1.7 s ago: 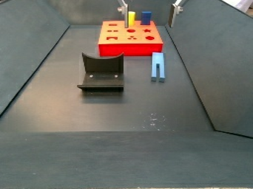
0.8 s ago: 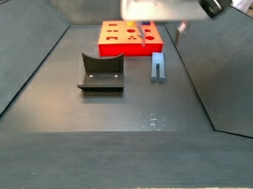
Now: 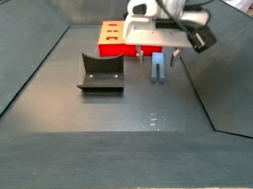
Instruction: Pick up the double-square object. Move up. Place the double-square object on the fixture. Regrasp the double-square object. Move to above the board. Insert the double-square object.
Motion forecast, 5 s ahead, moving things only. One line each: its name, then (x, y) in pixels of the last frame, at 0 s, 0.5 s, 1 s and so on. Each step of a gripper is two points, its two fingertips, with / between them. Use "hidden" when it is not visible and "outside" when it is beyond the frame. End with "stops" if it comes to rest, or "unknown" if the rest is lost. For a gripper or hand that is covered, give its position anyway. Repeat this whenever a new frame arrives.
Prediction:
light blue double-square object: (158, 66) (158, 66) (158, 66) (160, 67) (161, 67) (161, 62) (164, 48) (166, 33) (170, 15) (163, 5) (149, 1)
gripper: (143, 65)/(169, 66) (145, 71)/(171, 73) (145, 74)/(170, 76) (152, 74)/(163, 75) (154, 75)/(166, 76) (154, 70)/(166, 71) (156, 59)/(168, 60) (158, 45)/(171, 46) (162, 24)/(176, 25) (153, 12)/(168, 13) (139, 6)/(155, 6)

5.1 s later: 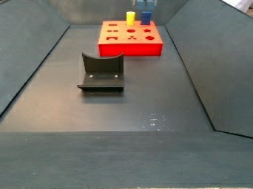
light blue double-square object: (145, 1) (132, 0) (122, 9) (113, 13) (104, 16) (102, 35) hidden hidden (102, 60) stops
gripper: (137, 5)/(152, 5) (124, 1)/(139, 2) (114, 23)/(130, 23) (105, 24)/(121, 24) (95, 24)/(111, 24) (96, 44)/(110, 44) (96, 63)/(110, 63) (96, 77)/(108, 76) (85, 69)/(115, 69) (81, 50)/(114, 49) (78, 24)/(111, 22)

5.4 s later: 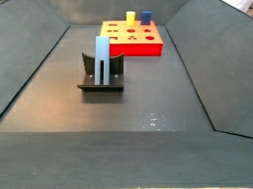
light blue double-square object: (102, 60) (102, 60) (102, 60) (102, 60) (102, 60) (102, 60) (102, 60) (102, 60) (103, 58) (106, 44) (109, 19)
gripper: outside outside outside outside outside outside (86, 16)/(117, 13) (88, 38)/(117, 36) (95, 53)/(112, 52) (100, 39)/(113, 38) (103, 11)/(117, 12)

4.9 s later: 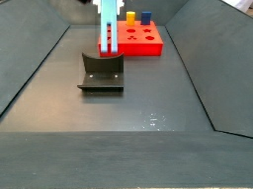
light blue double-square object: (109, 24) (112, 6) (114, 2) hidden hidden (127, 1) (118, 3) (113, 7) (111, 11) (111, 13) (112, 15)
gripper: (103, 16)/(116, 17) outside outside outside outside outside outside outside (105, 1)/outside (104, 2)/(114, 1) (107, 8)/(117, 7)

